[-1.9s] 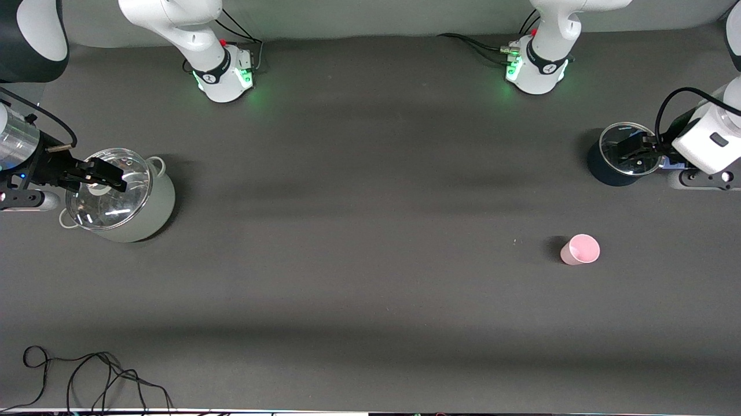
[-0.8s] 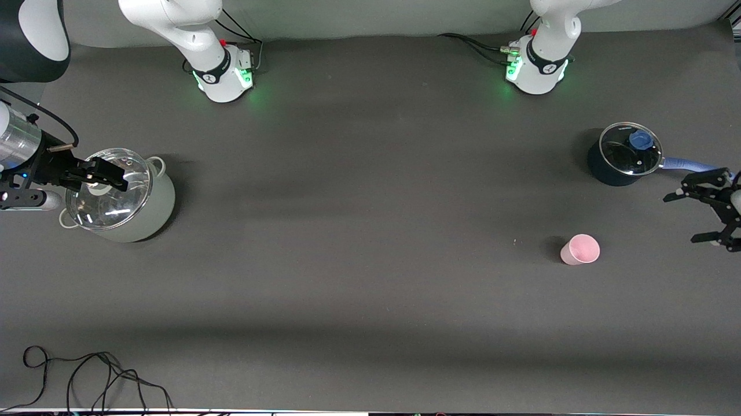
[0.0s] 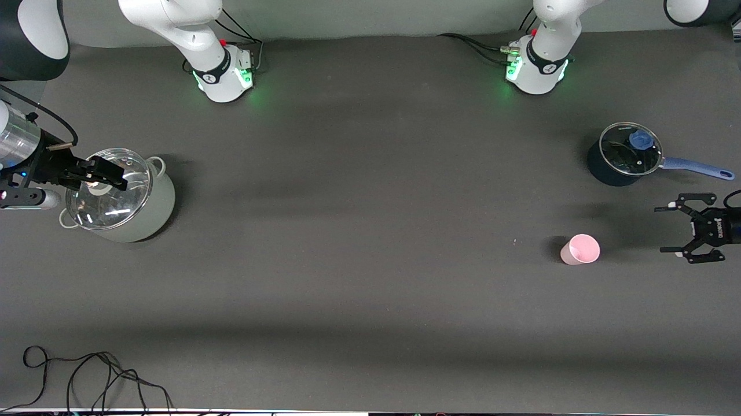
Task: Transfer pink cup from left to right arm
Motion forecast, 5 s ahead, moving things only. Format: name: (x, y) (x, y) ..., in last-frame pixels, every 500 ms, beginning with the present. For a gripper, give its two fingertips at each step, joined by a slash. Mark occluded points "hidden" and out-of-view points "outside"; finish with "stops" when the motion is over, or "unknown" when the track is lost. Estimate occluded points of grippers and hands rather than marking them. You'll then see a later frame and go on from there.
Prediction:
pink cup: (580, 250) (580, 250) (580, 250) (580, 250) (580, 250) (580, 250) (584, 251) (590, 255) (565, 261) (521, 259) (461, 220)
robot's left gripper: (654, 212)/(659, 249) (617, 238)/(625, 272) (598, 246)/(609, 278) (587, 238)/(597, 268) (579, 238)/(588, 268) (564, 242)/(573, 272) (563, 246)/(569, 268) (568, 250)/(575, 271) (547, 252)/(552, 275) (499, 249)/(504, 273) (442, 214)/(445, 241)
robot's right gripper: (82, 187)/(124, 187) (81, 187)/(124, 186) (81, 186)/(123, 186) (81, 186)/(123, 186) (80, 185)/(123, 185) (80, 185)/(123, 185) (80, 185)/(123, 185) (81, 183)/(123, 183) (77, 183)/(120, 183) (95, 169)/(131, 182) (179, 144)/(200, 175)

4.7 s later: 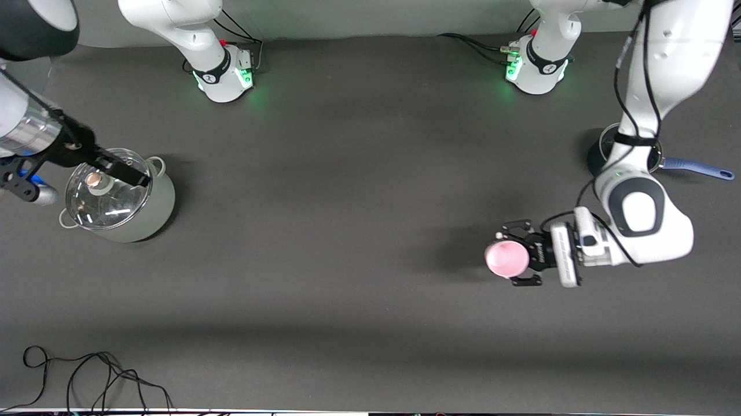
pink cup: (506, 258) (439, 202) (384, 166) (369, 162) (370, 169) (370, 169) (370, 169) (367, 170) (364, 171) (361, 174) (354, 181)
robot's left gripper: (484, 244)/(488, 270) (425, 198)/(427, 226) (365, 160)/(366, 187) (358, 161)/(360, 188) (356, 169)/(361, 197) (356, 170)/(362, 197) (356, 170)/(362, 197) (356, 170)/(362, 197) (354, 168)/(359, 195) (358, 168)/(365, 201) (362, 165)/(370, 206)
robot's right gripper: (117, 163)/(148, 182) (210, 139)/(228, 173) (288, 116)/(300, 154) (320, 98)/(330, 136) (344, 100)/(356, 138) (339, 113)/(352, 147) (340, 125)/(353, 159) (344, 135)/(357, 169) (347, 158)/(351, 167) (347, 163)/(348, 165) (342, 168)/(343, 170)

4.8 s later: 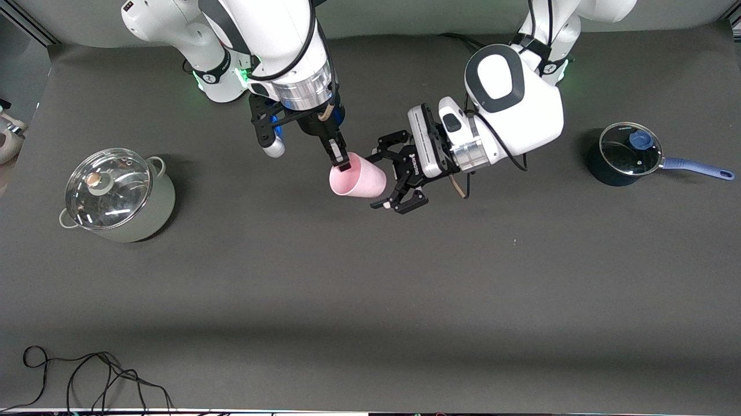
pink cup: (358, 178) (332, 188) (273, 205) (241, 218) (222, 228) (202, 239) (197, 244) (196, 242) (188, 246) stops
robot's left gripper: (361, 165)/(370, 205) (375, 173)/(385, 214) (474, 171)/(477, 209) (570, 171)/(586, 201) (616, 171)/(648, 190) (640, 173)/(683, 177) (619, 176)/(664, 176) (607, 174)/(652, 176) (606, 177)/(652, 179) stops
robot's right gripper: (345, 166)/(345, 168) (320, 182)/(321, 184) (266, 199)/(267, 201) (180, 208)/(182, 209) (169, 223)/(171, 224) (183, 239)/(185, 239) (182, 244)/(184, 245) (178, 245)/(189, 249) (164, 240)/(193, 250) (131, 229)/(165, 241) (90, 206)/(127, 220)

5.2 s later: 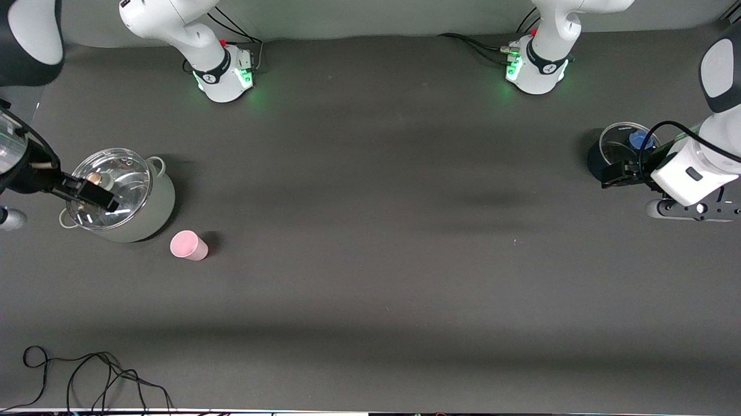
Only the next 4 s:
robot's right gripper: (75, 197)/(115, 208) (73, 190)/(117, 191) (76, 186)/(119, 187) (63, 184)/(105, 186) (62, 168)/(102, 170) (72, 173)/(117, 173) (69, 187)/(115, 187) (79, 190)/(123, 189) unknown

